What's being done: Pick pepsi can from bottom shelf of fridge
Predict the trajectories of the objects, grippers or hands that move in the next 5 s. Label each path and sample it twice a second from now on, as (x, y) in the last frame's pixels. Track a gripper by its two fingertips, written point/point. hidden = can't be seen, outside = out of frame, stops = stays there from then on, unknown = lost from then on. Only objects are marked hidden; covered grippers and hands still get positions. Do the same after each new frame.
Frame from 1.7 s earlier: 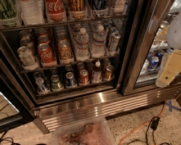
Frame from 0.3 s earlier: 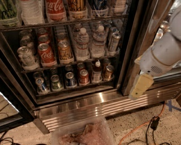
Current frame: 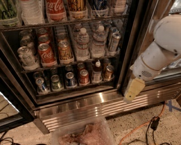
robot gripper: (126, 102)/(130, 68) (125, 102)/(129, 69) (117, 105)/(121, 74) (105, 109)/(110, 81) (101, 111)/(106, 83) (95, 109)/(104, 82) (89, 105)/(101, 81) (84, 103)/(98, 80) (82, 103)/(96, 80) (78, 104)/(92, 81) (71, 106)/(86, 85)

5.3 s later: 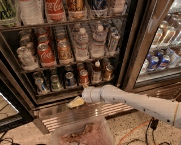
robot gripper: (68, 106)/(83, 84) (67, 105)/(81, 83) (64, 104)/(79, 81) (62, 103)/(78, 80) (60, 102)/(76, 80) (60, 99)/(76, 77) (60, 98)/(76, 76) (59, 96)/(76, 75) (59, 95)/(76, 75) (59, 92)/(75, 75) (62, 86)/(74, 76)

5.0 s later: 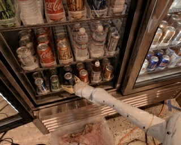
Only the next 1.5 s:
robot gripper: (62, 86)/(74, 76) (64, 83)/(74, 76) (64, 83)/(74, 76) (64, 84)/(73, 76)

